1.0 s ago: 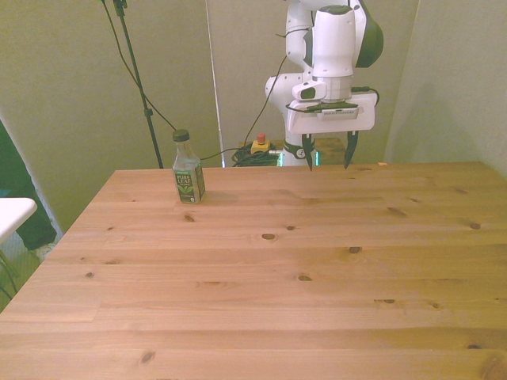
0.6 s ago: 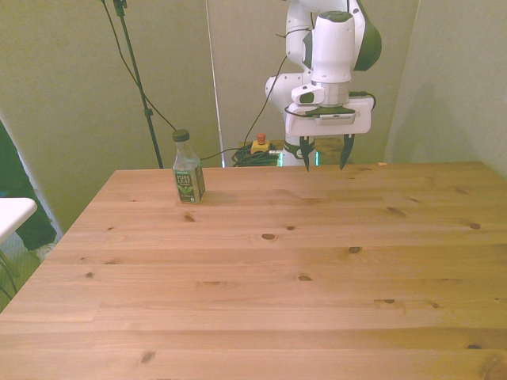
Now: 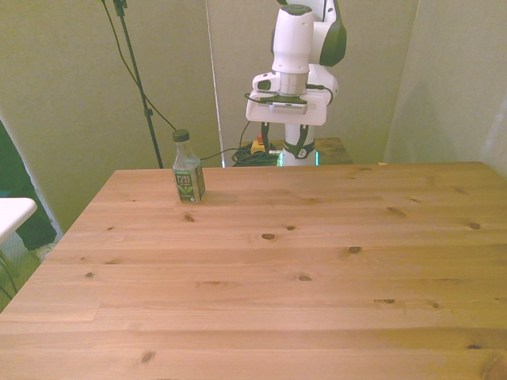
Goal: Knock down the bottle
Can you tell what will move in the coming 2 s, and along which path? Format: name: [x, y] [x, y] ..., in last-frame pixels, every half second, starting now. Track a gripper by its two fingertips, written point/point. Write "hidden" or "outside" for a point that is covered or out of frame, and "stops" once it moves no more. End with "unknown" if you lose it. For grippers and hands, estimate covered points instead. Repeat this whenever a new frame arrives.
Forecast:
clear tea bottle with green cap: [188, 171] [188, 171] [188, 171] [187, 172] [185, 191]
robot gripper: [268, 154]/[297, 157] [229, 142]/[243, 143] [198, 139]/[200, 139] [186, 143]/[189, 143] [178, 163]/[180, 163]

